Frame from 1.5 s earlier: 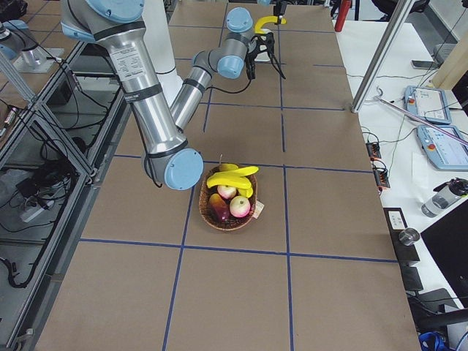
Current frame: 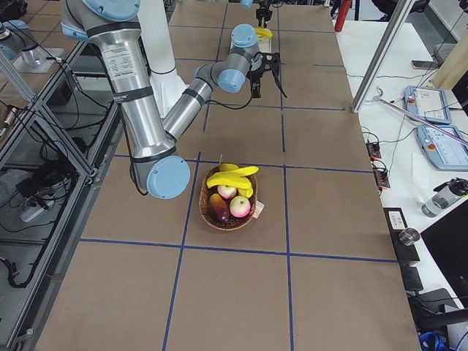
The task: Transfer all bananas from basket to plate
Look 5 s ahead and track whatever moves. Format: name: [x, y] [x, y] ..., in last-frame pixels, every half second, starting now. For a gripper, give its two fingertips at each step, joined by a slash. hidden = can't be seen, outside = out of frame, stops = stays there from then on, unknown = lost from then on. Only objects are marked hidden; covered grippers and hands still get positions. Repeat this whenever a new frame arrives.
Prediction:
thick yellow banana: [229, 181] [229, 181] [229, 181] [229, 181] [229, 181] [229, 181] [229, 181] [230, 181] [230, 181] [233, 174] [241, 153]
robot's left gripper: [259, 27]/[264, 28] [258, 25]/[266, 26] [265, 20]/[271, 20] [271, 17]/[277, 16] [272, 20]/[278, 19] [271, 23]/[278, 22] stops
robot's right gripper: [260, 78]/[259, 96] [261, 80]/[260, 99] [254, 107]/[253, 125] [238, 140]/[236, 158] [226, 161]/[224, 179] [222, 166]/[221, 183] [221, 169]/[220, 186] [221, 173]/[220, 189] [222, 176]/[221, 188] [223, 177]/[222, 184] [227, 167]/[227, 175]

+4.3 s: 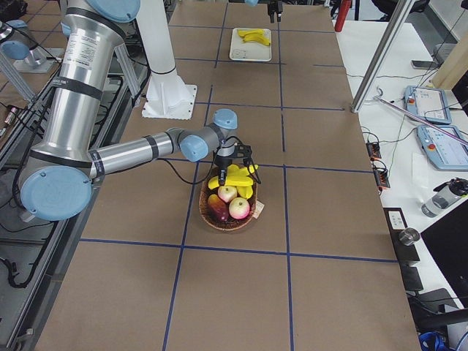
thick yellow banana: [230, 181] [238, 159] [247, 138] [256, 110] [266, 74] [260, 61] [253, 58] [250, 59] [248, 61] stops
robot's left gripper: [272, 24]/[278, 22] [273, 24]/[279, 22] [275, 24]/[282, 22] [274, 31]/[281, 29] [266, 44]/[274, 39] [261, 46]/[271, 39] [253, 53]/[262, 45] [249, 58]/[258, 49] [245, 65]/[252, 57] [243, 67]/[249, 61] [245, 67]/[248, 63]
robot's right gripper: [222, 178]/[222, 185] [225, 172]/[225, 180] [233, 145]/[233, 154] [251, 104]/[252, 112] [256, 69]/[257, 77] [246, 56]/[247, 64] [239, 55]/[239, 63] [236, 58]/[236, 66] [235, 58]/[235, 66] [234, 58]/[234, 66] [233, 54]/[233, 67]

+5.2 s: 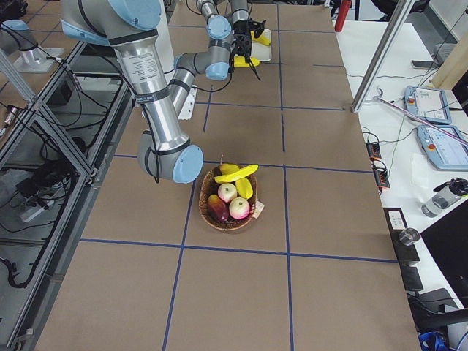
thick yellow banana: [245, 61] [253, 60] [258, 56] [257, 48] [255, 40] [251, 43] stops
robot's left gripper: [245, 66]/[248, 63] [254, 65]/[257, 62] [266, 57]/[268, 57] [264, 43]/[266, 45] [259, 38]/[261, 41] [254, 42]/[256, 45] [251, 40]/[253, 47] [251, 36]/[253, 42] [254, 35]/[256, 39] stops
robot's right gripper: [233, 51]/[233, 68] [233, 48]/[233, 67] [239, 53]/[239, 72] [243, 62]/[242, 82] [246, 75]/[244, 95] [246, 80]/[243, 99] [246, 82]/[243, 101] [244, 106]/[243, 124] [244, 138]/[247, 156] [245, 161]/[249, 180] [238, 161]/[243, 179]

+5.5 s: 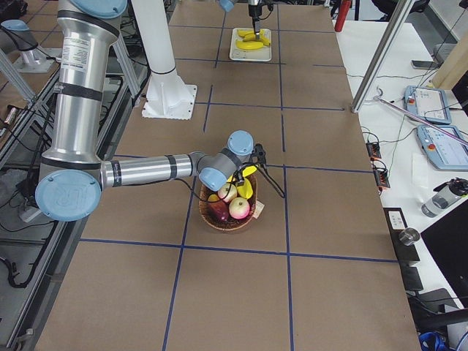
slender yellow banana: [237, 174] [236, 174] [236, 174] [235, 174] [249, 148] [259, 120] [257, 98] [256, 76] [252, 69] stops
robot's left gripper: [255, 35]/[257, 39] [255, 35]/[257, 39] [255, 35]/[257, 39] [255, 35]/[257, 39] [256, 35]/[258, 39] [260, 38]/[262, 42] [262, 43]/[266, 44] [259, 50]/[264, 47] [254, 58]/[259, 55] [251, 68]/[255, 65] [249, 71]/[252, 69]
robot's right gripper: [233, 163]/[238, 181] [231, 164]/[235, 182] [231, 167]/[234, 181] [228, 169]/[230, 176] [233, 157]/[236, 165] [256, 112]/[257, 120] [258, 80]/[258, 88] [247, 67]/[247, 75] [241, 67]/[241, 74] stops

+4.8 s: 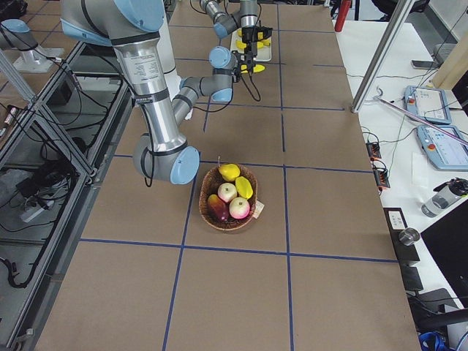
slender yellow banana: [250, 69] [250, 69] [250, 69] [256, 67] [257, 61] [256, 54] [255, 48] [253, 49] stops
robot's left gripper: [249, 70]/[253, 68] [249, 73]/[251, 72] [248, 74]/[250, 73] [254, 71]/[256, 71] [262, 61]/[264, 62] [260, 48]/[261, 51] [256, 46]/[257, 50] [256, 41]/[259, 48] [267, 24]/[267, 32] [274, 0]/[272, 8] outside
robot's right gripper: [240, 66]/[240, 73] [240, 66]/[240, 73] [239, 59]/[239, 75] [239, 57]/[240, 75] [246, 59]/[246, 78] [258, 67]/[257, 86] [260, 72]/[259, 92] [267, 92]/[268, 110] [282, 128]/[288, 146] [283, 163]/[291, 185] [275, 182]/[281, 206]

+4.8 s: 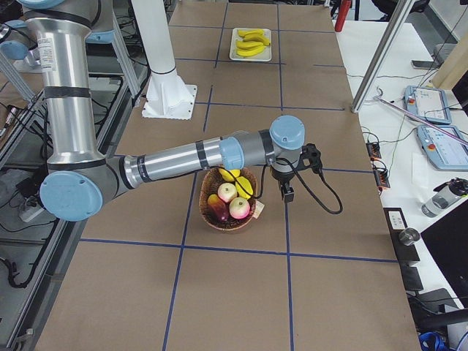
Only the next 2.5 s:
robot's right gripper: [277, 174]/[285, 198] [271, 193]/[276, 217] [266, 216]/[267, 242] [262, 224]/[260, 251] [251, 221]/[248, 248] [250, 223]/[248, 250]

